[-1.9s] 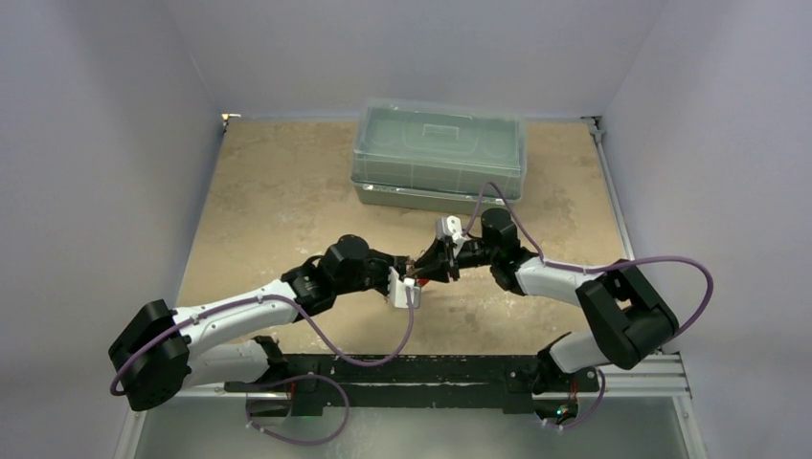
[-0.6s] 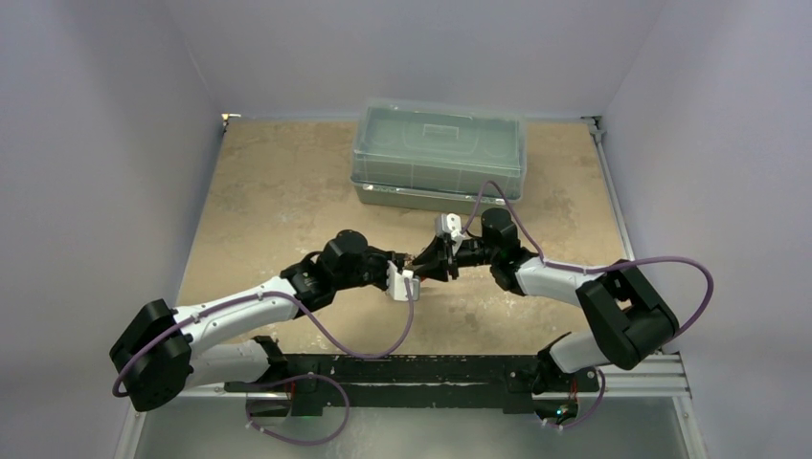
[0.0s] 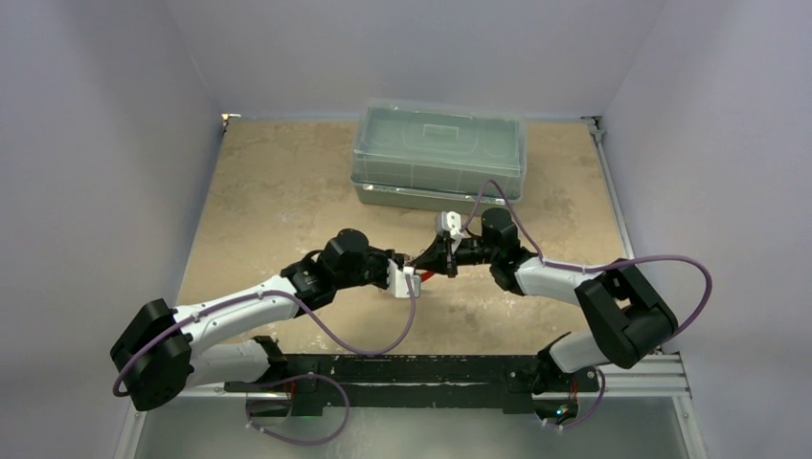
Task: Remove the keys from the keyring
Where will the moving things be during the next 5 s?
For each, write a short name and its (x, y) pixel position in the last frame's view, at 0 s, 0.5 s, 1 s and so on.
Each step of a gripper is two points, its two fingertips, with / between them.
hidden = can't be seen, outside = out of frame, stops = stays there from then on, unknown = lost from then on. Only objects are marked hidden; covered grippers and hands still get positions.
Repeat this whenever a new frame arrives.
robot's right gripper: (410, 264)/(410, 264) (410, 266)/(410, 266) (410, 269)/(410, 269) (412, 270)/(412, 270) (412, 270)/(412, 270) (416, 270)/(415, 262) (418, 268)/(418, 255) (420, 267)/(420, 258) (418, 257)/(419, 245) (420, 254)/(420, 246) (412, 262)/(412, 256)

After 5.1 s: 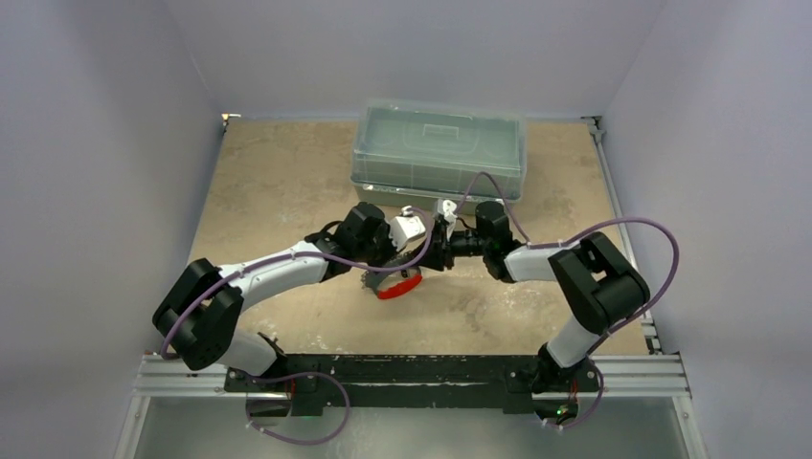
robot's right gripper: (410, 261)/(411, 254) (403, 263)/(404, 256) (400, 262)/(401, 255) (398, 265)/(399, 260) (398, 261)/(399, 256) (398, 257)/(400, 251) (398, 259)/(400, 252) (399, 255)/(399, 255) (398, 258)/(398, 258) (397, 263)/(397, 263) (397, 265)/(397, 265)

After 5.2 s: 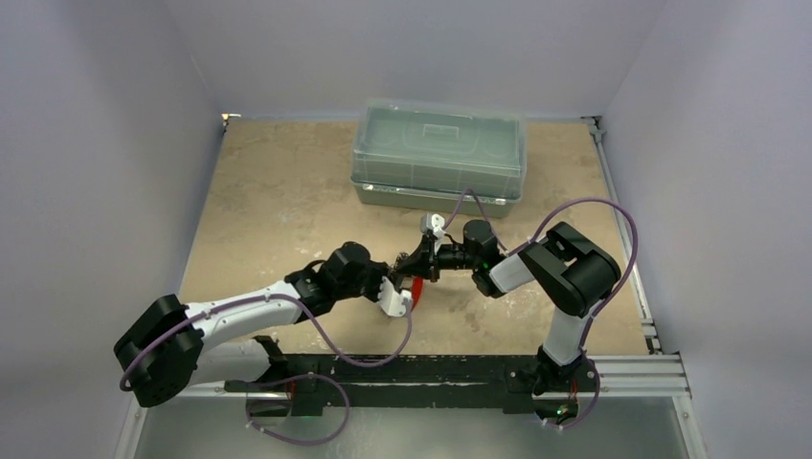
large metal keyring with red grip: (405, 290) (408, 297) (411, 300) (412, 304) stops
robot's left gripper: (388, 266)/(388, 268) (394, 269)/(393, 270) (396, 274)/(395, 275) (397, 278)/(396, 278) (399, 280)/(398, 281) (398, 281)/(397, 281) (397, 282)/(396, 283) (396, 281)/(396, 282) (394, 280)/(394, 280) (399, 280)/(398, 281) (404, 281)/(403, 282)
robot's right gripper: (396, 267)/(396, 267) (397, 271)/(397, 271) (397, 276)/(397, 276) (395, 281)/(395, 281) (398, 283)/(398, 279) (401, 284)/(401, 272) (402, 287)/(401, 275) (400, 296)/(398, 282) (397, 291)/(397, 289) stops

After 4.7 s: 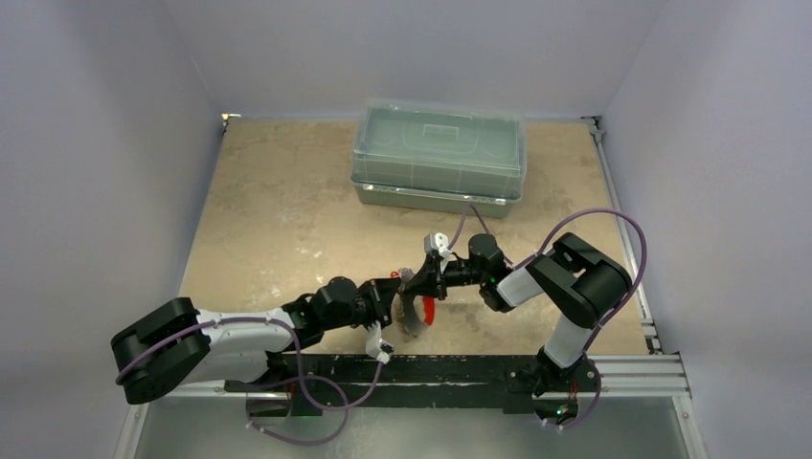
large metal keyring with red grip: (415, 306) (415, 309) (411, 303) (407, 296) (406, 293) (406, 294) (406, 294) (408, 296) (407, 291) stops

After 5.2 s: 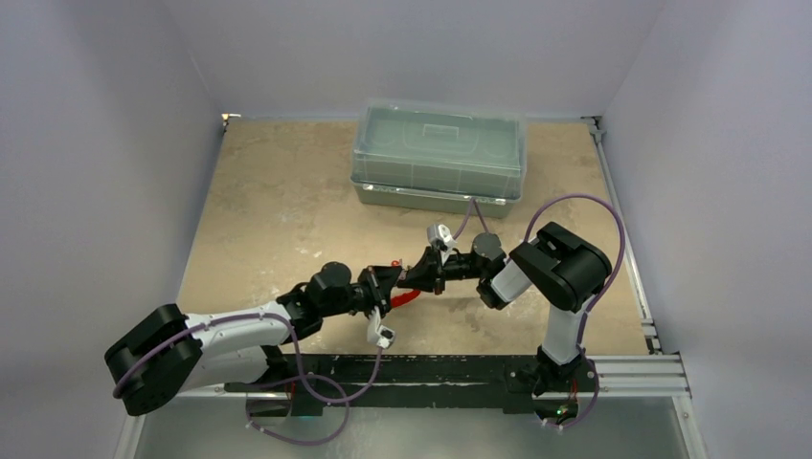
large metal keyring with red grip: (400, 290) (400, 301) (402, 308) (402, 308) (403, 314) (404, 319) (403, 323) (400, 321) (398, 326) stops
small key with red tag: (397, 265) (395, 268) (396, 273) (396, 274) (396, 277) (396, 280) (393, 283) (390, 289) stops
robot's left gripper: (403, 270)/(402, 271) (400, 275)/(399, 276) (401, 278)/(401, 279) (402, 280)/(401, 281) (402, 284)/(402, 285) (402, 285)/(402, 286) (398, 289)/(397, 290) (395, 295)/(394, 296) stops
robot's right gripper: (396, 283)/(396, 283) (403, 284)/(403, 274) (408, 284)/(406, 268) (407, 295)/(405, 281) (406, 296)/(404, 282) (403, 297)/(402, 290) (403, 294)/(403, 294) (401, 291)/(401, 291) (404, 295)/(403, 287) (402, 302)/(400, 290) (400, 310)/(397, 301)

